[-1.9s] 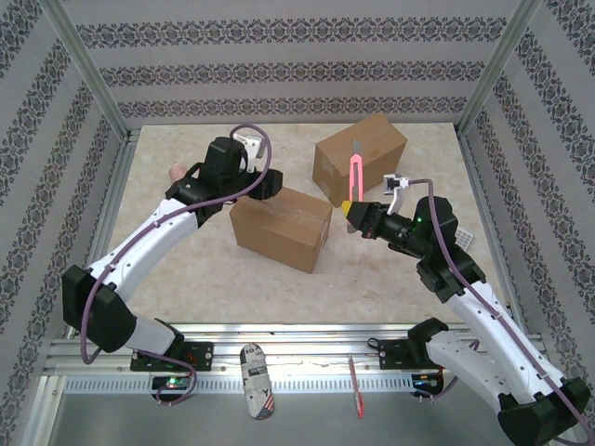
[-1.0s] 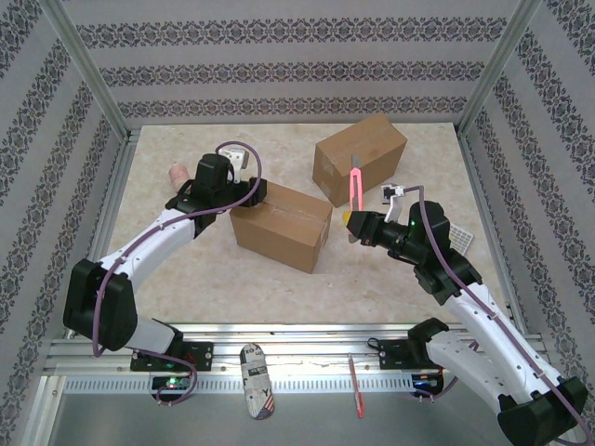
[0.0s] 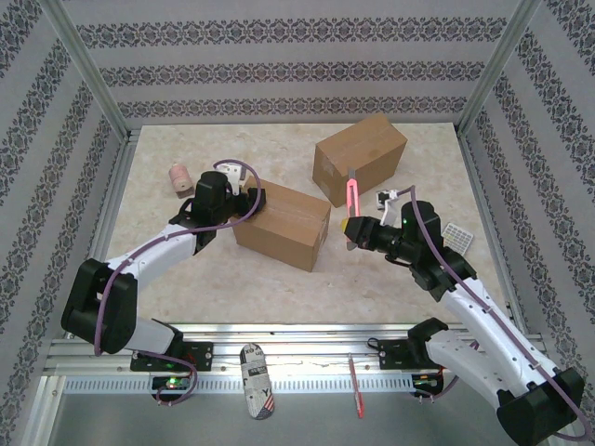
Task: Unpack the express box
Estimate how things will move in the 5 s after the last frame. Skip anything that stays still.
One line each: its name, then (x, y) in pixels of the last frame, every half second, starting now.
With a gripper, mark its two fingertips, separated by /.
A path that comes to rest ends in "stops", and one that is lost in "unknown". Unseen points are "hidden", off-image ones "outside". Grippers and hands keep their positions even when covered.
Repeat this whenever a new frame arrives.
pink utility knife: (352, 209) (337, 240) (339, 249) (337, 247) (335, 245) (335, 246) (333, 247) (331, 250) (330, 251) (329, 251) (326, 254)
robot's right gripper: (342, 224)/(345, 225) (331, 255)/(333, 256) (332, 263)/(334, 265) (329, 259)/(331, 261) (327, 257)/(329, 259) (327, 259)/(329, 261) (325, 261)/(327, 262) (320, 263)/(323, 265) (320, 264)/(322, 265) (319, 264)/(321, 265) (316, 267)/(318, 269)

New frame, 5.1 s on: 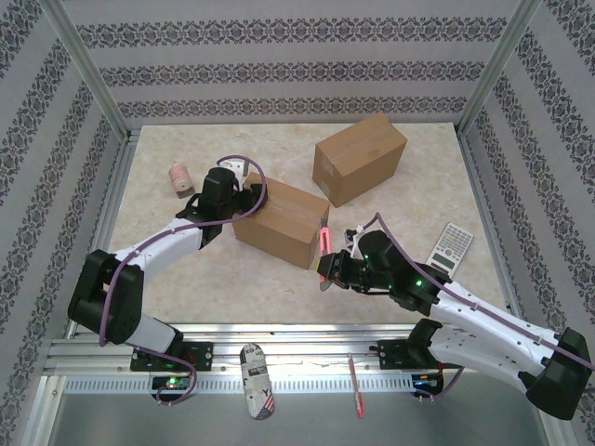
brown cardboard box: (281, 220) (281, 220) (281, 220) (281, 220) (282, 220) (280, 222) (271, 231) (263, 239) (269, 244) (287, 234) (287, 234)
pink utility knife: (325, 255) (323, 260) (319, 268) (330, 268) (341, 261) (328, 254) (321, 232) (313, 212) (297, 188) (280, 165) (268, 161)
robot's left gripper: (242, 189)/(262, 191) (242, 189)/(262, 191) (243, 188)/(263, 190) (242, 185)/(264, 187) (240, 156)/(265, 161) (239, 156)/(261, 162) (228, 176)/(250, 182) (207, 200)/(231, 203) (198, 226)/(223, 228) (209, 241)/(235, 242) (212, 244)/(242, 244)
robot's right gripper: (314, 269)/(317, 271) (311, 275)/(314, 277) (307, 283)/(310, 284) (321, 286)/(323, 287) (337, 277)/(340, 278) (324, 271)/(328, 271) (324, 249)/(328, 250) (307, 224)/(311, 225) (292, 201)/(296, 200) (276, 178)/(279, 178) (266, 172)/(270, 172)

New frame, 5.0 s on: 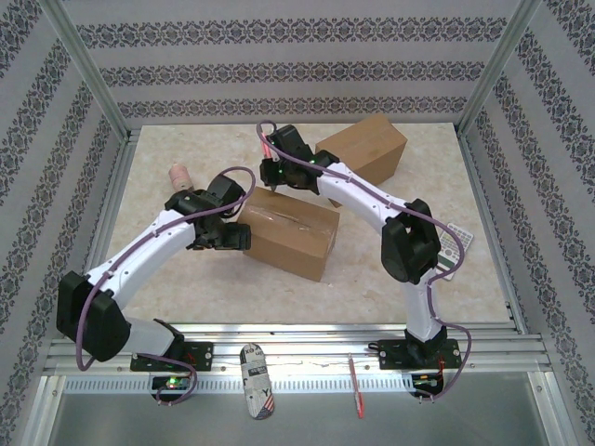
pink utility knife: (268, 161) (307, 165) (347, 195) (354, 219) (347, 211) (350, 215) (354, 221) (353, 222) (349, 226) (349, 234) (342, 242)
robot's left gripper: (212, 244)/(242, 244) (216, 234)/(246, 235) (232, 200)/(263, 202) (236, 197)/(266, 197) (235, 200)/(265, 200) (237, 189)/(267, 192) (240, 196)/(263, 200) (242, 197)/(262, 201) stops
robot's right gripper: (266, 172)/(270, 172) (300, 169)/(304, 169) (349, 214)/(353, 215) (345, 233)/(348, 234) (338, 225)/(342, 225) (345, 228)/(349, 229) (348, 234)/(352, 234) (346, 235)/(350, 236) (341, 237)/(345, 238) (341, 243)/(344, 244) (335, 256)/(337, 257)

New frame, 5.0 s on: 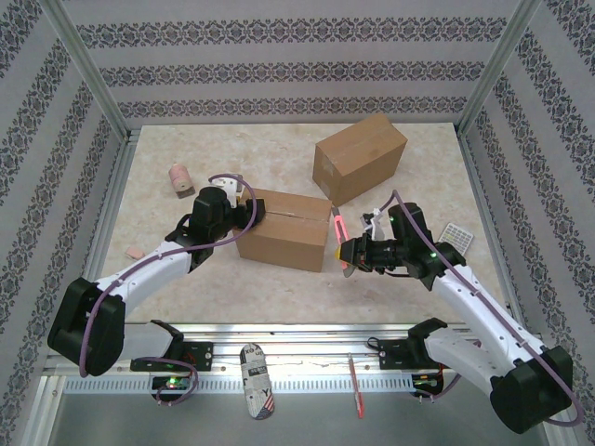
pink utility knife: (342, 242) (341, 242) (340, 243) (341, 245) (341, 246) (340, 246) (340, 247) (340, 247) (339, 246) (338, 249) (338, 255)
robot's right gripper: (335, 256)/(337, 257) (333, 256)/(335, 258) (332, 259)/(334, 260) (334, 259)/(336, 260) (334, 259)/(336, 261) (333, 260)/(335, 261) (334, 261)/(336, 262) (333, 261)/(335, 262) (331, 260)/(333, 262) (329, 264)/(331, 265) (328, 270)/(331, 272)

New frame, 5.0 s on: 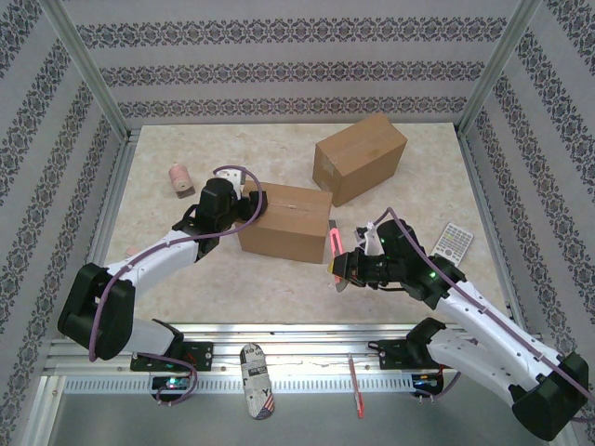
pink utility knife: (337, 256) (337, 261) (350, 257) (363, 263) stops
robot's left gripper: (241, 196)/(262, 197) (241, 196)/(262, 197) (240, 194)/(262, 195) (234, 194)/(262, 195) (229, 186)/(260, 187) (226, 188)/(258, 190) (222, 193)/(256, 195) (232, 223)/(233, 223) (244, 244)/(244, 244) (248, 242)/(248, 242) (247, 232)/(247, 232)
robot's right gripper: (328, 270)/(331, 272) (329, 275)/(331, 277) (340, 271)/(342, 273) (352, 274)/(355, 276) (354, 276)/(357, 278) (354, 276)/(357, 278) (348, 266)/(361, 278) (362, 243)/(387, 259) (302, 173)/(331, 168) (283, 189)/(306, 183) (284, 203)/(306, 202)

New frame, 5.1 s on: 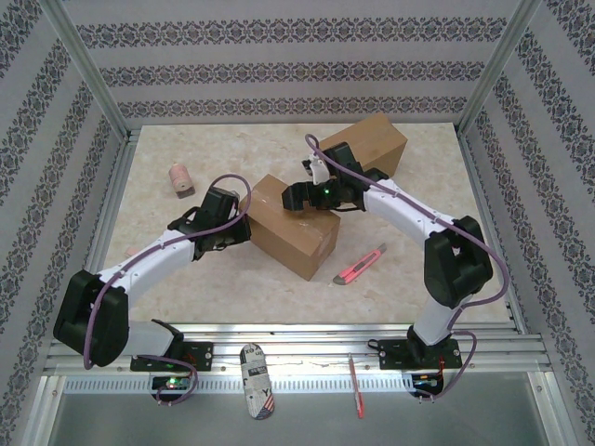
brown cardboard box: (290, 227) (288, 229) (288, 229) (290, 227) (291, 226) (292, 225) (294, 223) (296, 221) (299, 220) stops
robot's left gripper: (247, 230)/(247, 230) (226, 229)/(242, 225) (242, 225)/(262, 217) (251, 221)/(271, 210) (256, 218)/(272, 208) (257, 217)/(273, 208) (258, 217)/(274, 208) (261, 215)/(276, 206) stops
robot's right gripper: (283, 203)/(306, 203) (284, 204)/(308, 208) (286, 203)/(310, 208) (286, 203)/(309, 208) (288, 203)/(312, 208) (289, 209)/(317, 207) (291, 210)/(320, 204) (298, 203)/(327, 195) (307, 190)/(336, 178) (322, 178)/(350, 166) (314, 190)/(338, 182)

